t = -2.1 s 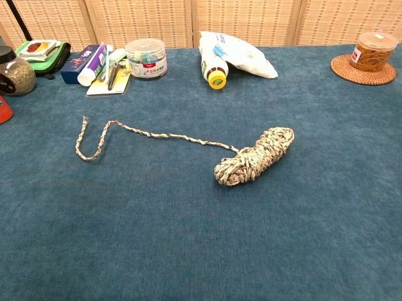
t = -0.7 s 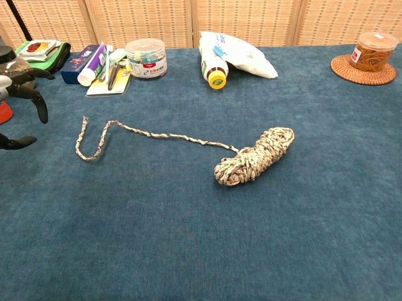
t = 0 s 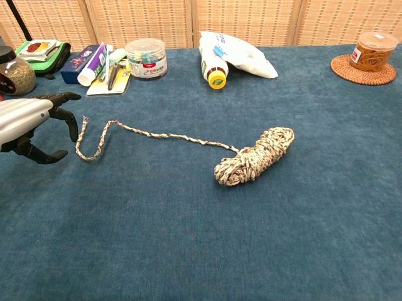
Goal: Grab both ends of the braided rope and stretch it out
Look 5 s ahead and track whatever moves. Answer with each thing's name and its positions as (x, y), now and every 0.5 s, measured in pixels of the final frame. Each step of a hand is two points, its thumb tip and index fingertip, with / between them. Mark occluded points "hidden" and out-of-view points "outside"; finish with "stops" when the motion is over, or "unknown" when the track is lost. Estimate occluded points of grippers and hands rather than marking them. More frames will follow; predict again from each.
left robot hand: (67, 152)/(75, 141) (79, 152)/(85, 143) (82, 155)/(87, 149) (82, 155)/(87, 149) (80, 156)/(84, 150) (83, 155)/(87, 151) (84, 154)/(87, 151) (83, 155)/(84, 152) (78, 145)/(77, 142) (69, 117)/(68, 113) (60, 80)/(58, 76)

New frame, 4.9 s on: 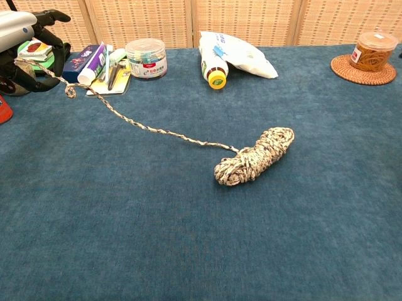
braided rope bundle: (246, 154) (246, 154) (246, 154) (246, 154) (245, 153) (249, 147) (239, 108) (258, 79) (263, 81) (262, 90) (258, 98)
left robot hand: (60, 80)/(58, 76) (59, 80)/(57, 77) (63, 83)/(60, 80) (67, 84)/(65, 81) (64, 81)/(62, 78) (72, 77)/(70, 74) (82, 93)/(80, 89) (89, 86)/(87, 82) (120, 69)/(118, 65) (172, 39)/(169, 34) (207, 6)/(205, 1)
right robot hand: outside (366, 167)/(295, 105) (318, 169)/(253, 114) (283, 169)/(234, 129) (275, 159)/(251, 141) (278, 155)/(261, 139) (269, 120)/(259, 98) (279, 88)/(280, 66) (276, 92)/(278, 71) (272, 100)/(276, 79) (267, 111)/(269, 89)

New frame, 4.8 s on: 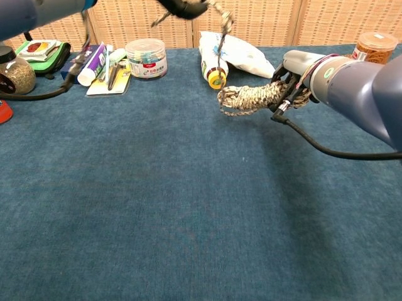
braided rope bundle: (261, 94) (253, 103) (247, 112) (241, 120) (232, 120) (224, 90) (229, 39) (254, 21) (275, 18) (289, 19) (300, 19)
left robot hand: (207, 6)/(205, 1) outside outside outside outside outside (169, 45)/(168, 39) (166, 68)/(164, 65) (162, 78)/(160, 74) (158, 79)/(156, 76) (155, 81)/(153, 78)
right robot hand: (269, 107)/(272, 85) (264, 116)/(264, 95) (260, 125)/(258, 103) (259, 133)/(254, 110) (251, 136)/(244, 110) (239, 107)/(240, 80) (238, 54)/(249, 31) (254, 30)/(264, 12) (271, 25)/(282, 9) (290, 25)/(300, 11) (305, 25)/(314, 12)

